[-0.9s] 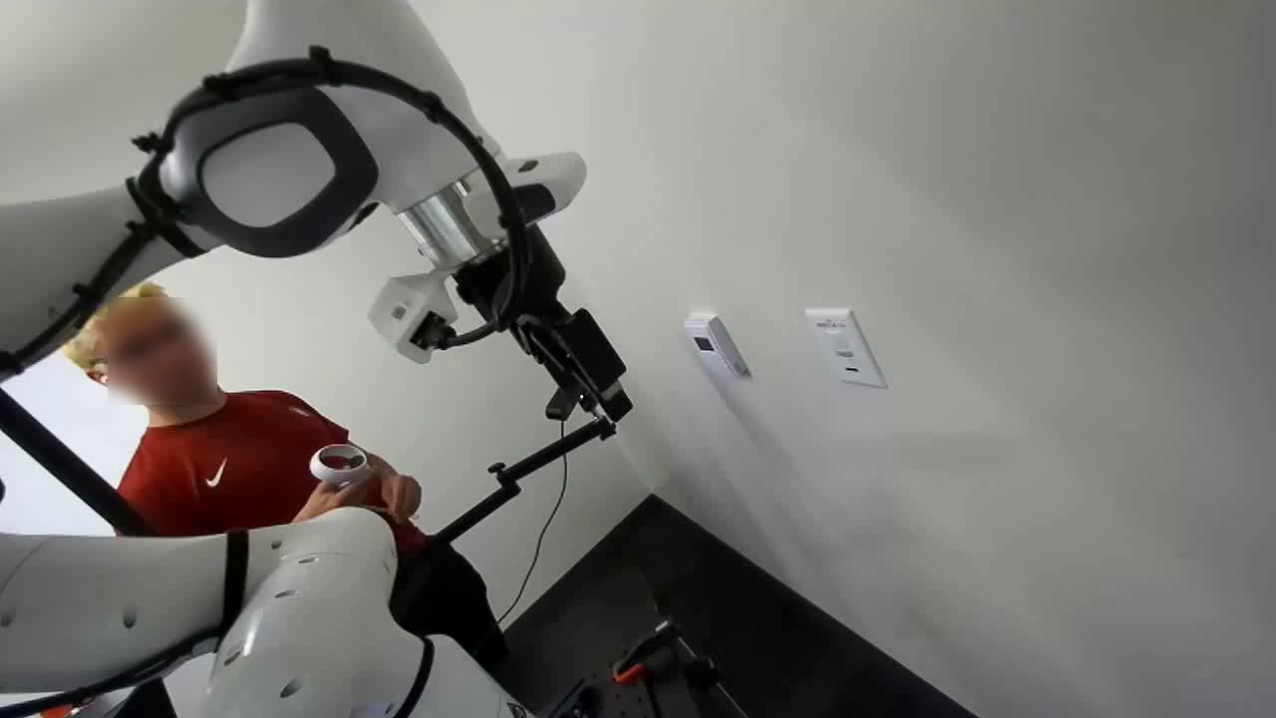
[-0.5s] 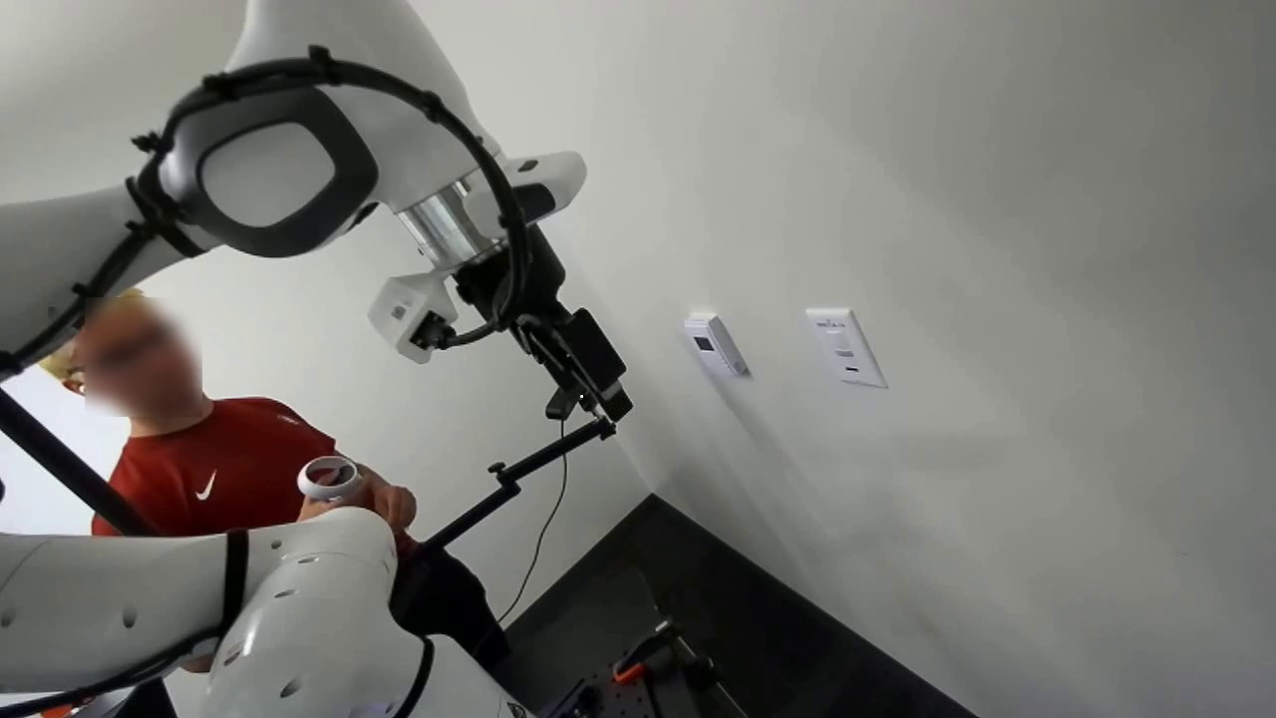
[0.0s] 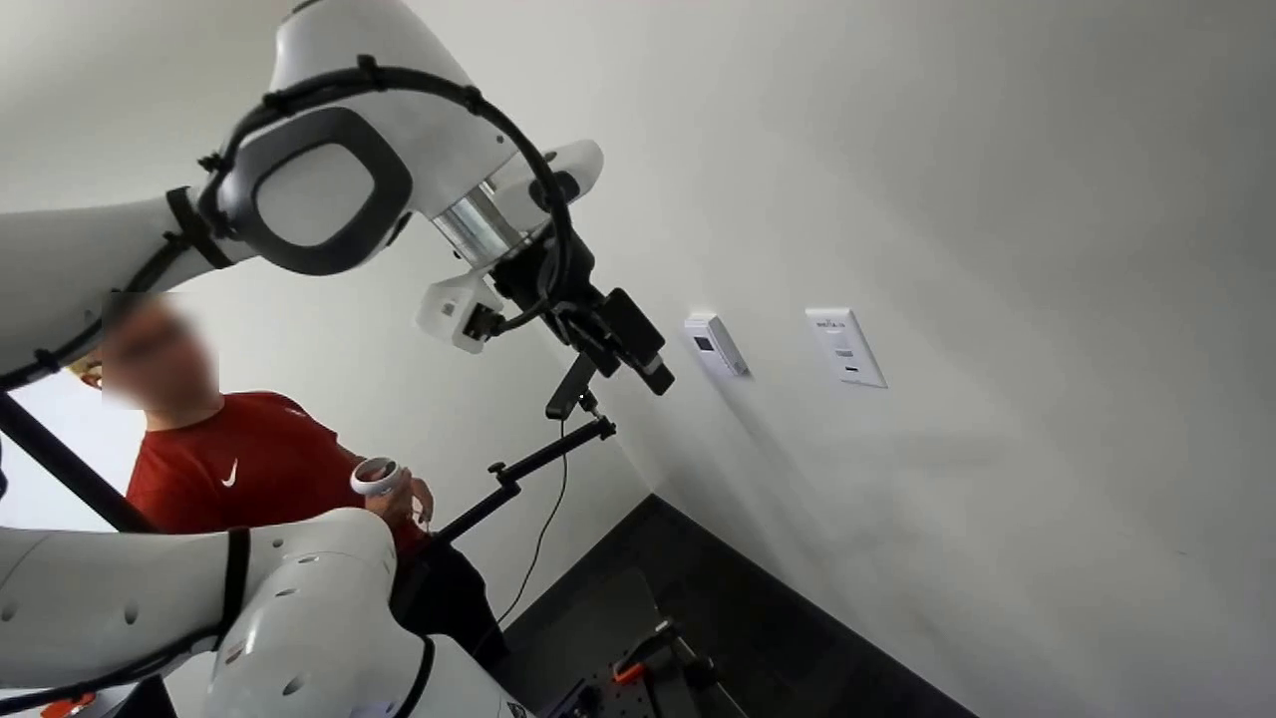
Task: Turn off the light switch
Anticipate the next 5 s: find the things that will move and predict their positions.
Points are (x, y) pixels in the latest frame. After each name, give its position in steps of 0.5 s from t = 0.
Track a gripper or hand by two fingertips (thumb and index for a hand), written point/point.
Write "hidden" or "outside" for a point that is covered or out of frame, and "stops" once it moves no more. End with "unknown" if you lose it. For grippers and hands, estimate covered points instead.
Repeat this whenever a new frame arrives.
human hand on the left: (381, 479)/(409, 489) (407, 471)/(433, 481) (363, 466)/(387, 482) (342, 488)/(362, 503) (351, 505)/(371, 521) (383, 510)/(401, 524) (398, 507)/(416, 521) (409, 502)/(428, 517) (421, 501)/(439, 517) (429, 502)/(447, 517) (435, 504)/(453, 517)
gripper: (669, 384)/(619, 370) (751, 361)/(728, 359) (769, 370)/(769, 370) (773, 367)/(773, 367) (791, 377)/(790, 377) (803, 392)/(803, 392) (811, 376)/(810, 376) (812, 376)/(811, 376) (825, 369)/(824, 369) (836, 372)/(835, 372) (845, 372)/(844, 372)

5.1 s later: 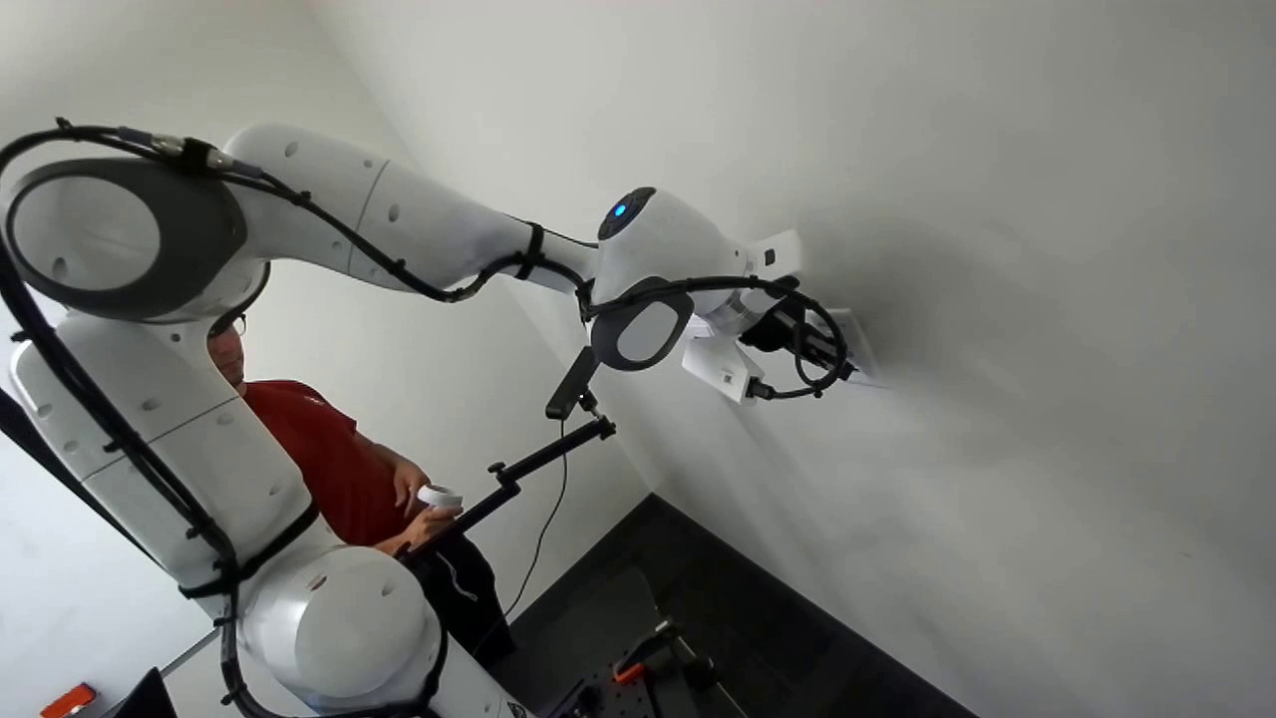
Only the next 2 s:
human hand on the left: (437, 505)/(455, 517) (429, 501)/(447, 514) (405, 497)/(423, 513) (371, 485)/(391, 501) (373, 487)/(393, 503)
gripper: (849, 373)/(848, 373) (857, 373)/(857, 373) (859, 374)/(859, 374) (840, 392)/(839, 392) (810, 384)/(810, 383)

